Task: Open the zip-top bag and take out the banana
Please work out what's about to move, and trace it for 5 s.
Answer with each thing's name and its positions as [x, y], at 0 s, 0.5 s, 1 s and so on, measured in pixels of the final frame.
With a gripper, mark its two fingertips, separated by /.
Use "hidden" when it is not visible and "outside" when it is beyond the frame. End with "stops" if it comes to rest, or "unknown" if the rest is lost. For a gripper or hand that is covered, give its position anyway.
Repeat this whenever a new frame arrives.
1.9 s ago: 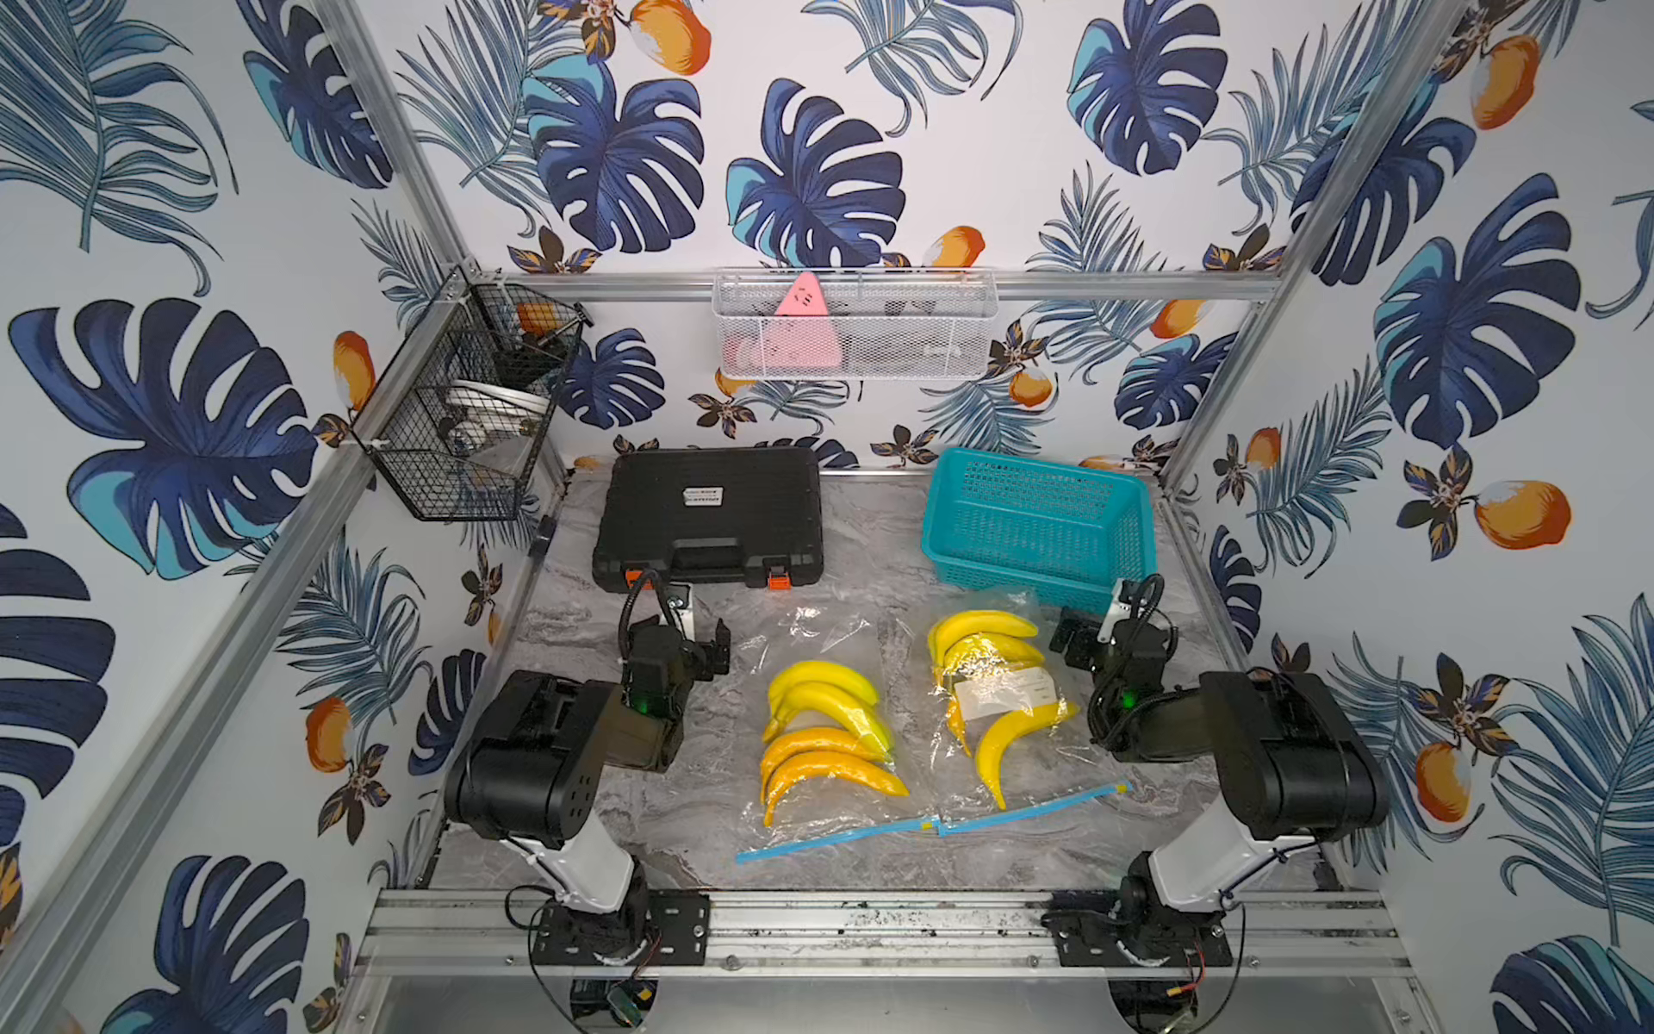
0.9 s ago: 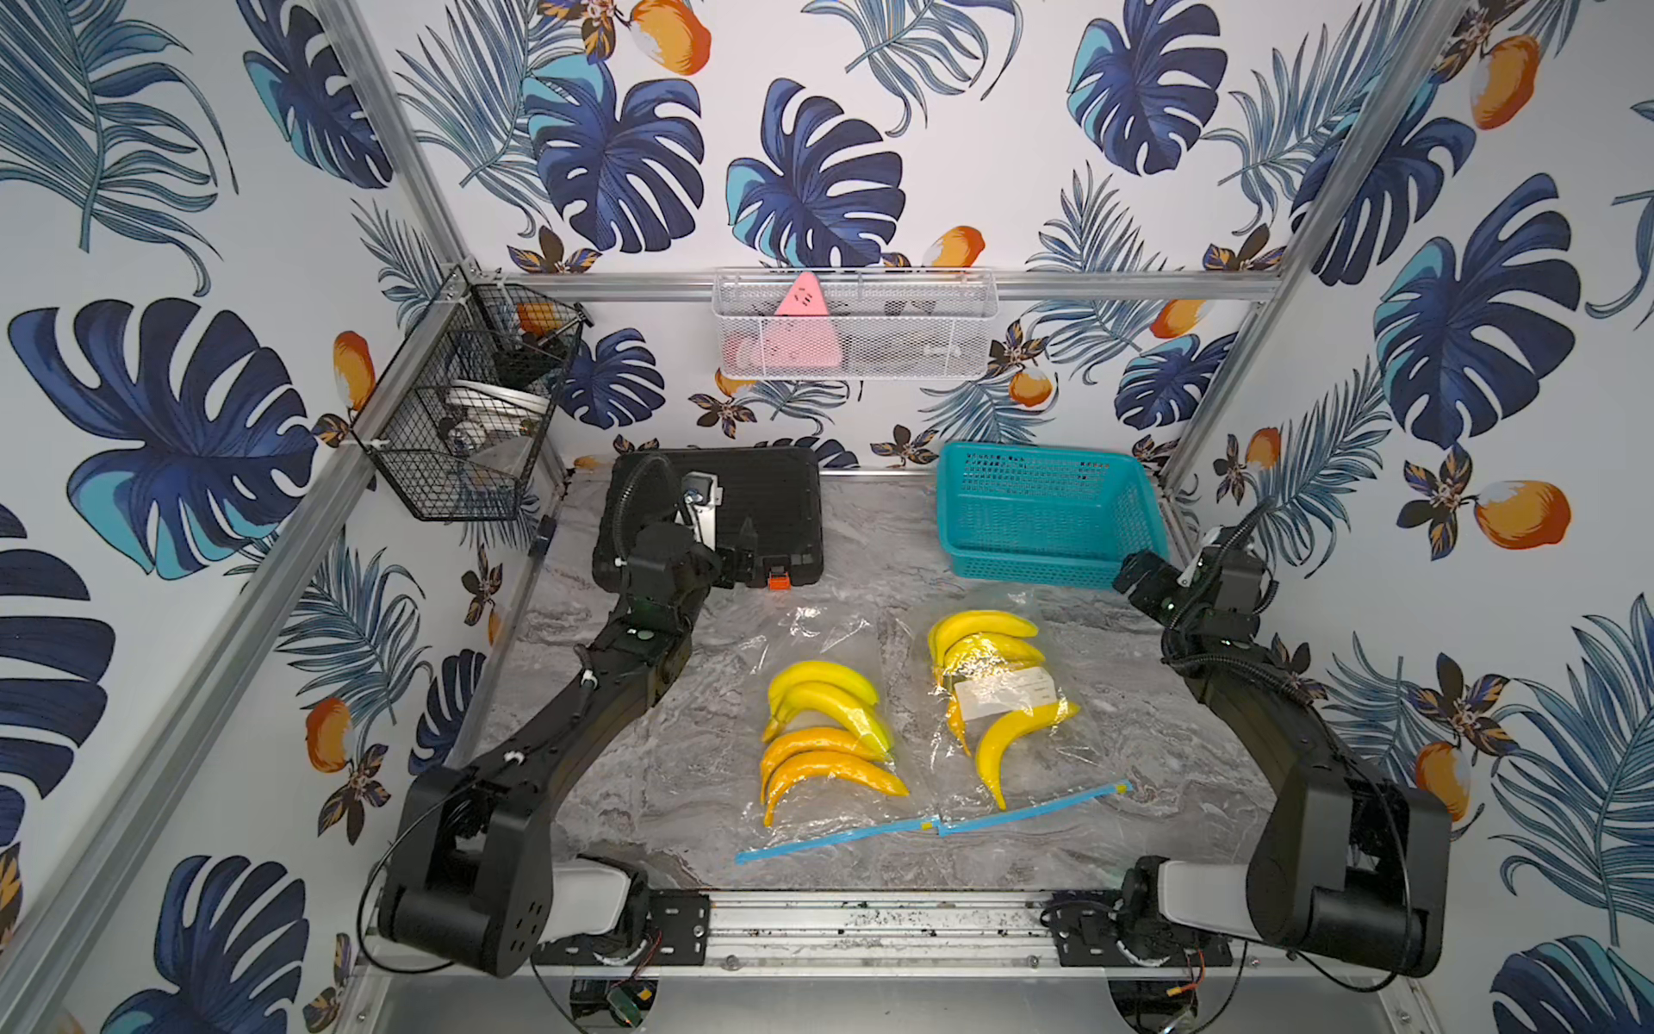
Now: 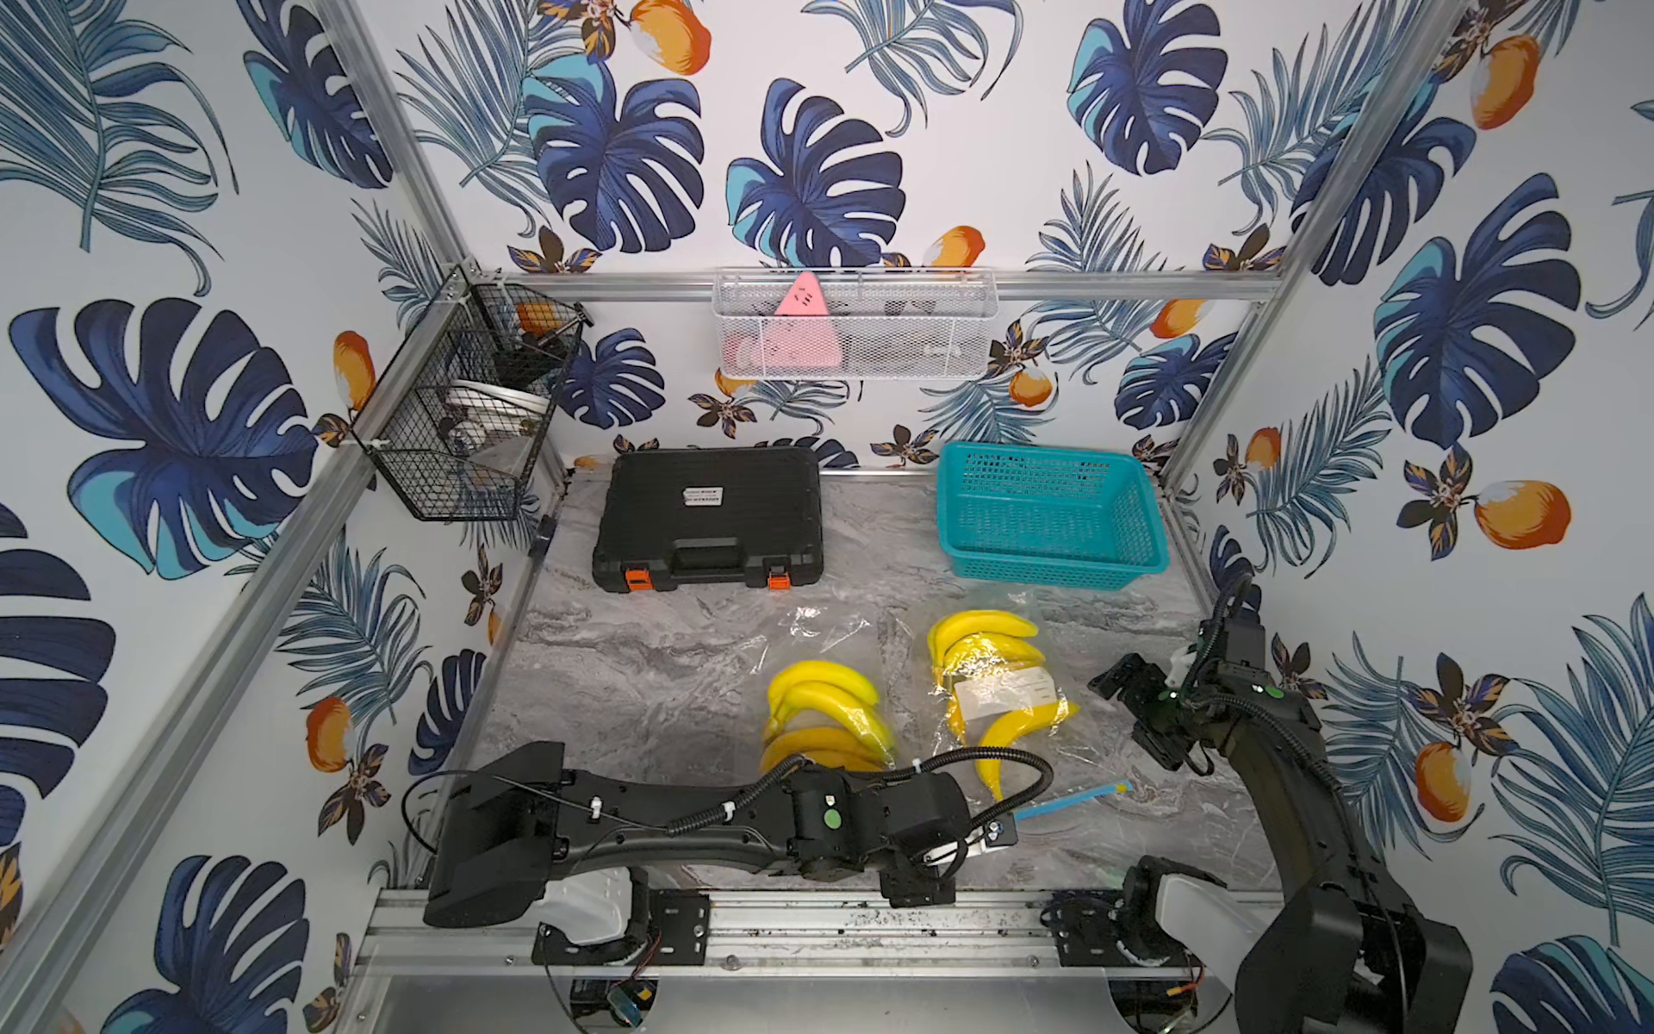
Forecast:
zip-top bag of yellow bananas with white label: [1005, 708] [1005, 708] [1005, 701] [1005, 703] [1003, 706] [1003, 706] [1003, 706] [1003, 708] [990, 713] [966, 716] [966, 702]
robot's left gripper: [940, 811]/[950, 878] [966, 831]/[972, 887] [983, 815]/[986, 833] [969, 786]/[970, 788] [942, 762]/[951, 790] [926, 756]/[937, 786] [924, 758]/[935, 787] [919, 763]/[930, 793] [913, 759]/[925, 790] [919, 755]/[931, 786] [963, 825]/[966, 877]
robot's right gripper: [1093, 684]/[1133, 733] [1104, 685]/[1138, 740] [1099, 681]/[1131, 733] [1093, 678]/[1119, 725] [1086, 698]/[1130, 755] [1064, 742]/[1103, 779] [1064, 702]/[1106, 740] [1071, 691]/[1119, 731] [1012, 727]/[1045, 760] [1009, 698]/[1010, 700] [1013, 663]/[1014, 664]

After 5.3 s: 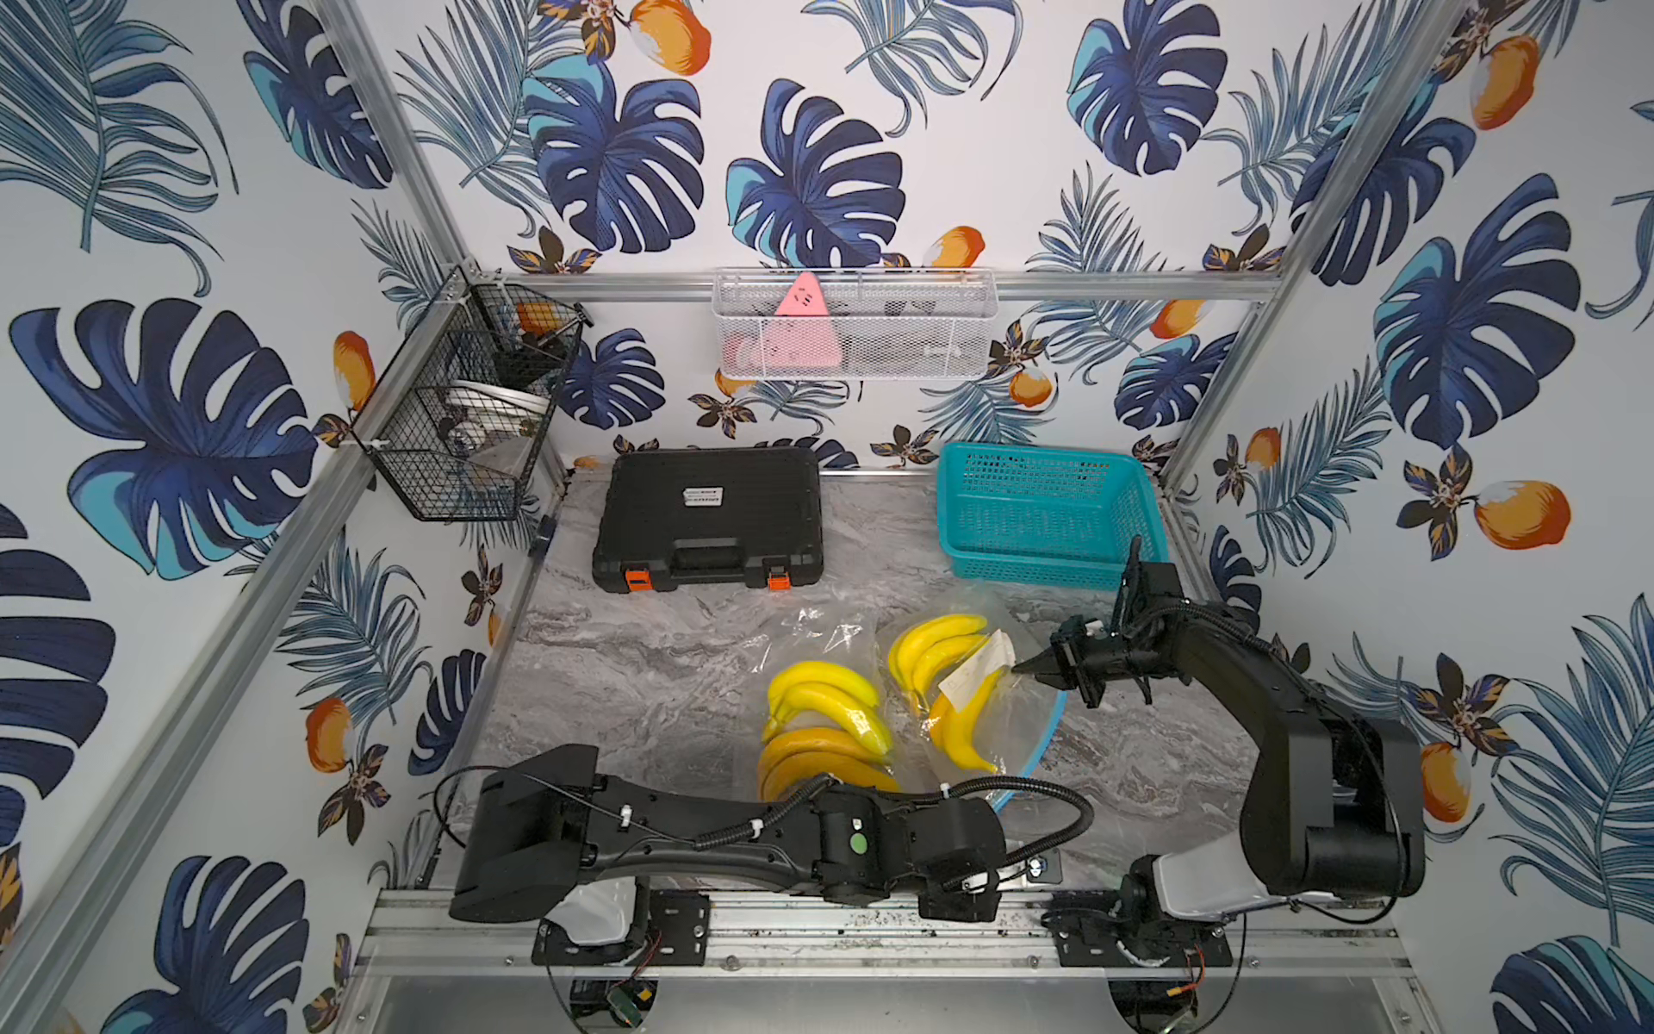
zip-top bag of yellow bananas with white label: [967, 693] [972, 689] [977, 680] [982, 667] [979, 647] [973, 617] [972, 596] [971, 589] [972, 584] stops
robot's left gripper: [992, 836]/[996, 890] [980, 781]/[993, 828] [976, 757]/[977, 760] [952, 693]/[952, 695] [931, 617]/[933, 618] [919, 568]/[920, 569] [919, 544]/[920, 545] [909, 532]/[910, 533] stops
robot's right gripper: [1013, 671]/[1013, 672] [1016, 667]/[1016, 668] [1018, 674]/[1019, 676] [1105, 544]/[1113, 605] [1070, 606]/[1097, 627] [1076, 603]/[1105, 614] [1073, 581]/[1090, 583] [1062, 580]/[1074, 579] [1028, 563]/[1037, 560] [1024, 542]/[1030, 540] [1018, 524]/[1023, 522]

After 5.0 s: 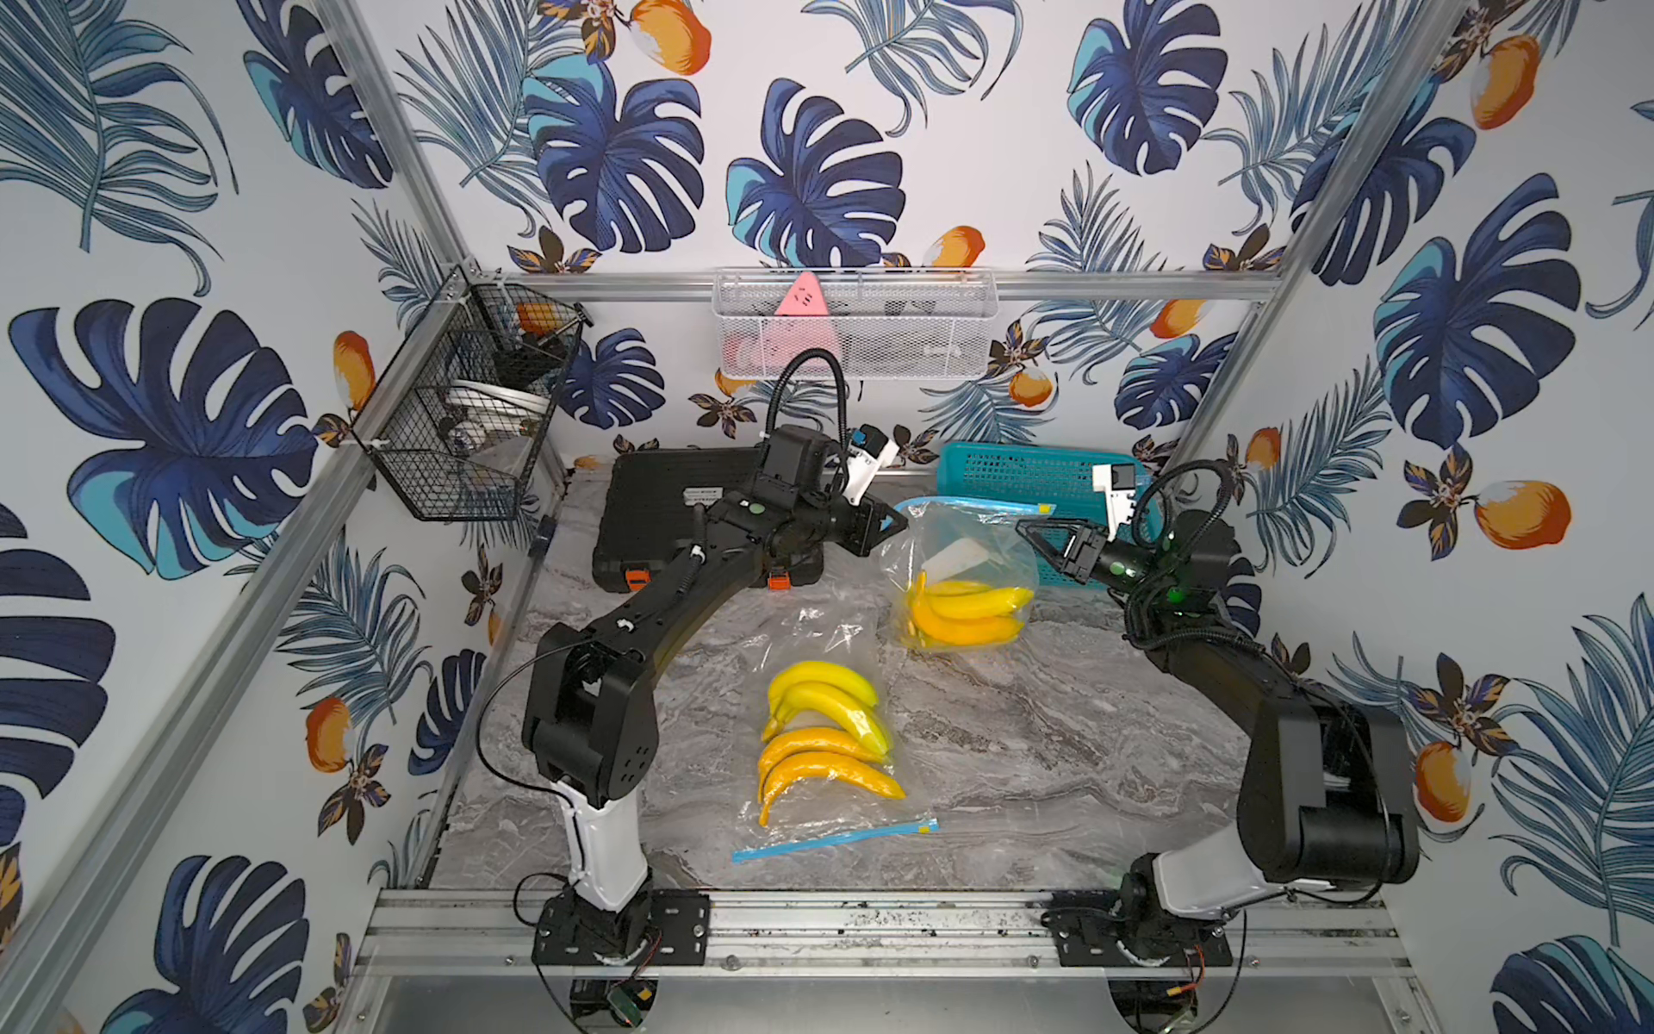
robot's left gripper: [903, 521]/[904, 522] [898, 520]/[899, 521] [877, 462]/[909, 486] [984, 486]/[997, 506] [993, 520]/[1003, 537] [996, 529]/[1000, 536] [996, 528]/[999, 532] [994, 531]/[997, 535] [989, 538]/[992, 542] [998, 524]/[1001, 528] [1004, 518]/[1006, 522]
robot's right gripper: [1018, 524]/[1023, 522] [1011, 515]/[1011, 515] [1013, 512]/[1013, 512] [984, 551]/[984, 551] [981, 548]/[981, 548] [980, 551]/[981, 550] [980, 551]/[981, 550] [980, 554]/[981, 553] [1006, 540]/[1007, 539] [1008, 538]/[1013, 534] [1022, 523]/[1034, 514]

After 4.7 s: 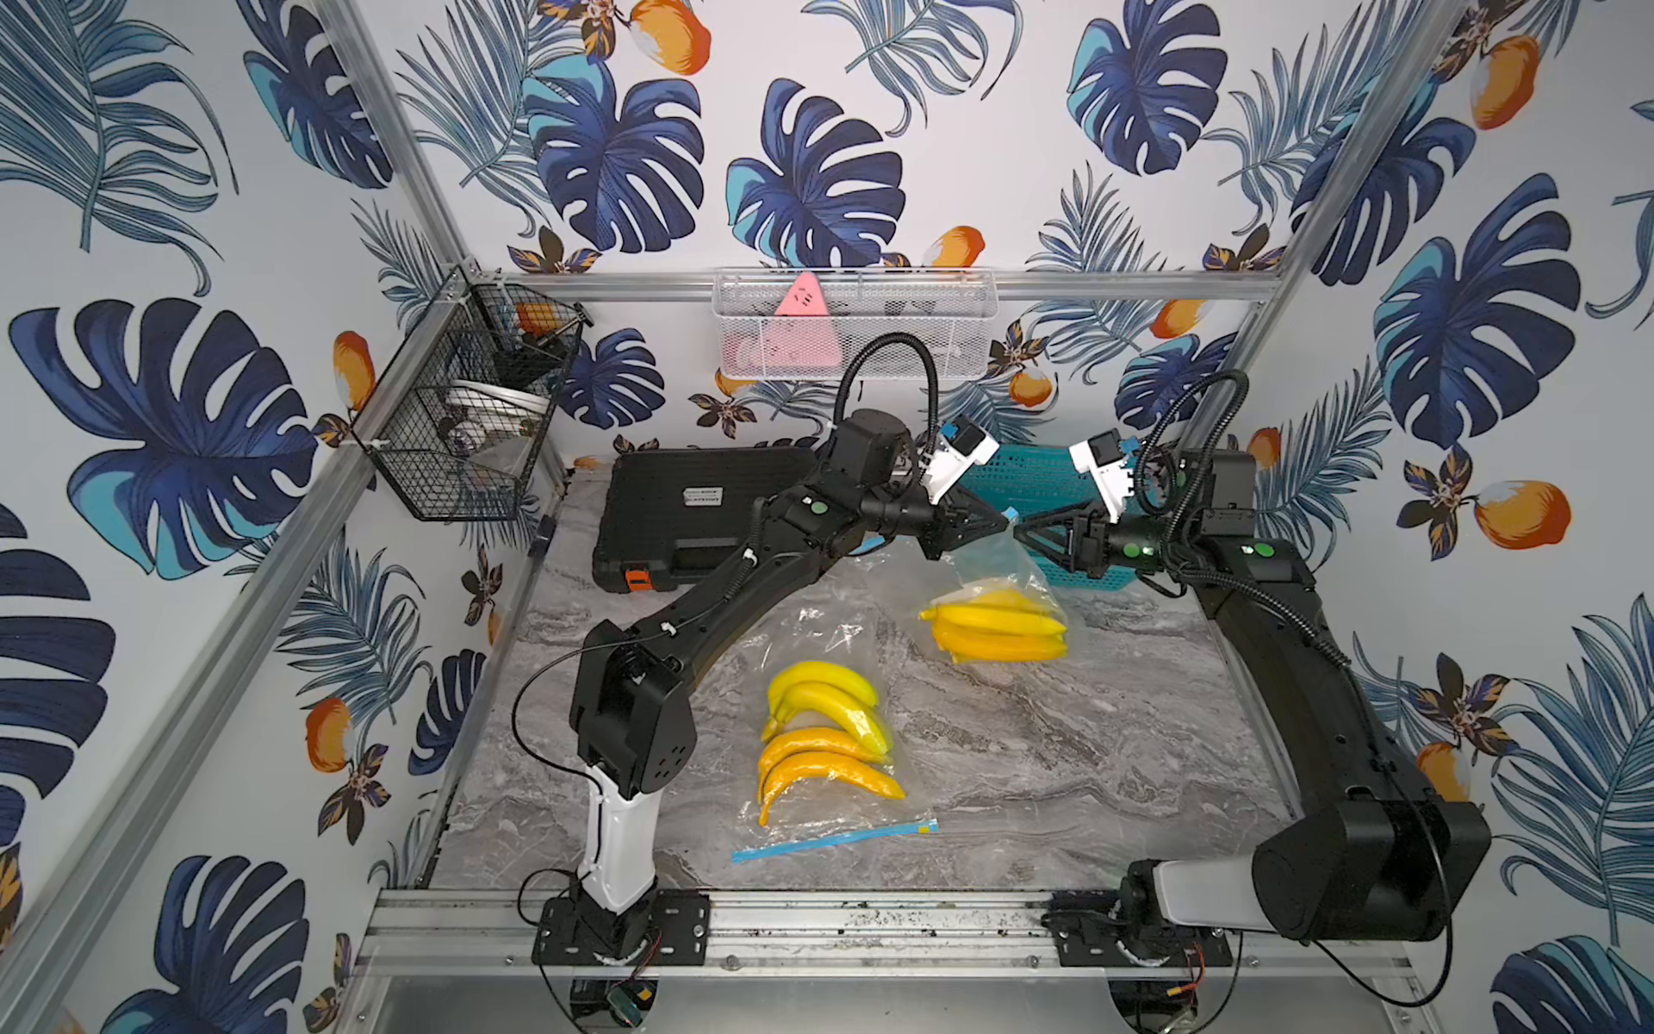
zip-top bag of yellow bananas with white label: [982, 589] [982, 589] [982, 589] [982, 589] [982, 589] [994, 582] [1030, 573] [1030, 561] [985, 525] [974, 582] [979, 597]
robot's left gripper: [1002, 518]/[1005, 522] [1005, 519]/[1007, 523] [1006, 520]/[1008, 524] [1007, 519]/[1009, 523] [1007, 519]/[1009, 523] [999, 521]/[1002, 525] [951, 550]/[953, 554] [912, 571]/[915, 575] [895, 499]/[899, 503] [876, 588]/[880, 593] [885, 502]/[908, 531]
robot's right gripper: [1016, 530]/[1027, 521] [1021, 522]/[1028, 515] [1019, 515]/[1022, 512] [1015, 514]/[1016, 512] [1013, 512]/[1013, 511] [1034, 496]/[1034, 496] [1101, 474]/[1101, 474] [1101, 471]/[1101, 471] [1071, 430]/[1071, 430] [1051, 516]/[1051, 516] [1065, 526]/[1065, 526]

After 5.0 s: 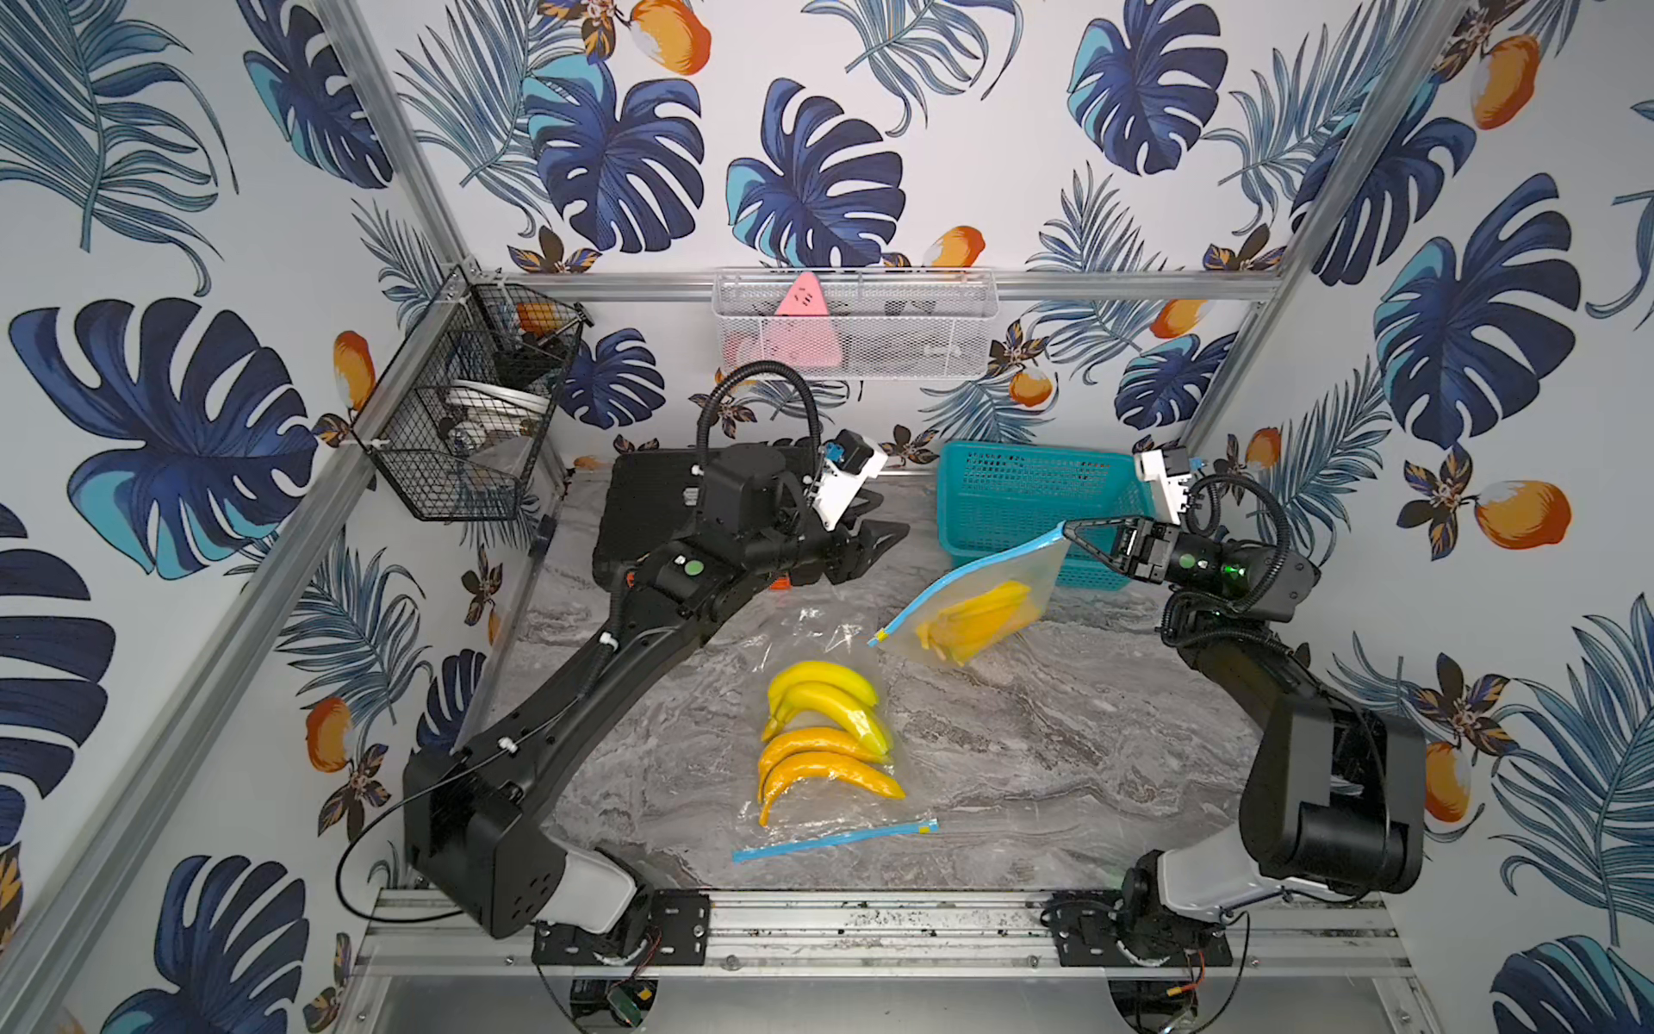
zip-top bag of yellow bananas with white label: [979, 597] [979, 600] [979, 602] [979, 604] [984, 606] [987, 601] [993, 611] [991, 636] [990, 643] [995, 649] [992, 659]
robot's left gripper: [884, 502]/[908, 531] [938, 553]/[952, 576] [937, 532]/[951, 550] [964, 562]/[972, 574] [992, 578]/[995, 582] [993, 583]/[994, 583] [1000, 578]/[1002, 579] [1003, 618]/[1005, 619] [1018, 626]/[1019, 627] [987, 604]/[1009, 622] [975, 616]/[999, 633]
robot's right gripper: [1065, 526]/[1065, 526] [1064, 527]/[1064, 527] [1065, 530]/[1064, 530] [1066, 530]/[1066, 530] [1066, 531]/[1066, 531] [1103, 516]/[1091, 528] [1063, 585]/[1079, 609] [1033, 621]/[1047, 654] [1020, 622]/[1023, 633] [1032, 625]/[1033, 626] [1035, 633]/[1035, 633]

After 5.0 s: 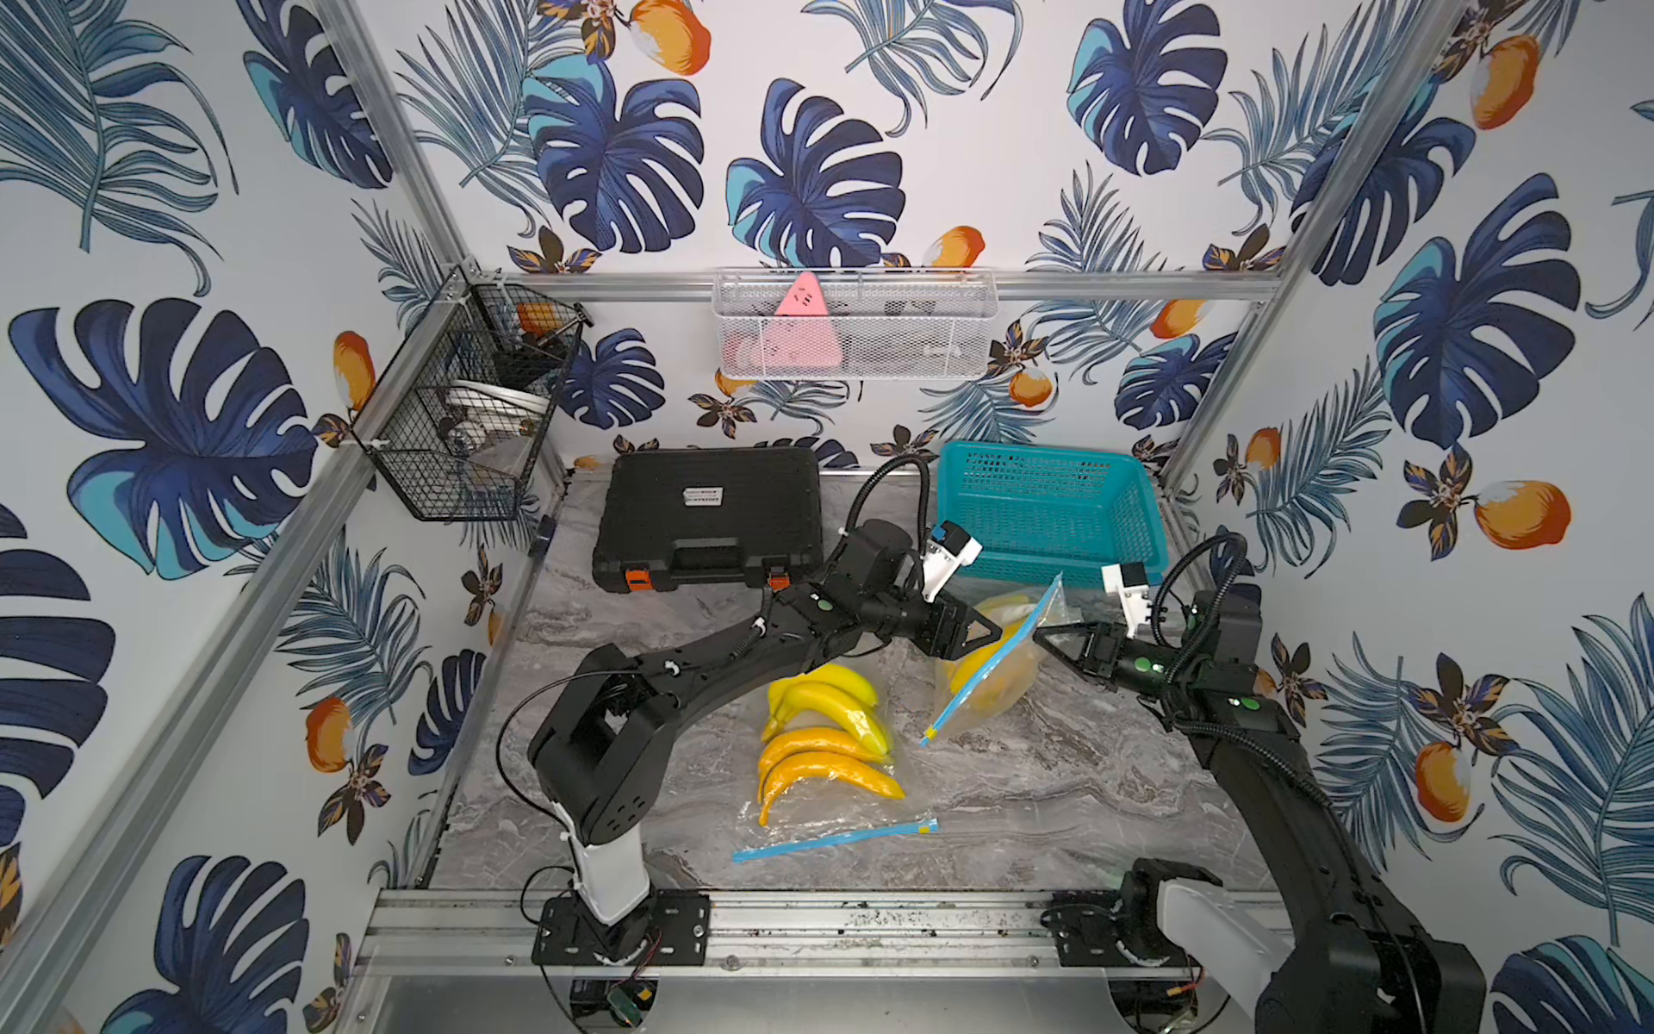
zip-top bag of yellow bananas with white label: [992, 659] [995, 662] [1002, 658] [1014, 658] [1025, 662] [1031, 640] [1036, 638] [1000, 646] [959, 571] [954, 579] [962, 589]
robot's left gripper: [975, 616]/[999, 633] [993, 629]/[1011, 638] [1015, 647]/[1015, 648] [1007, 656]/[1024, 666] [1019, 678]/[1019, 678] [1014, 639]/[1015, 640] [1014, 633]/[1014, 633] [996, 588]/[996, 588] [935, 514]/[936, 514] [939, 530]/[940, 531] [957, 538]/[957, 538]
robot's right gripper: [1035, 632]/[1035, 633] [1037, 635]/[1037, 635] [1042, 630]/[1042, 631] [1047, 624]/[1048, 624] [1048, 623]/[1048, 623] [1046, 621]/[1054, 628] [1043, 633]/[1049, 639] [1047, 624]/[1048, 624] [1046, 645]/[1046, 646] [1051, 599]/[1060, 612] [1030, 572]/[1032, 581]

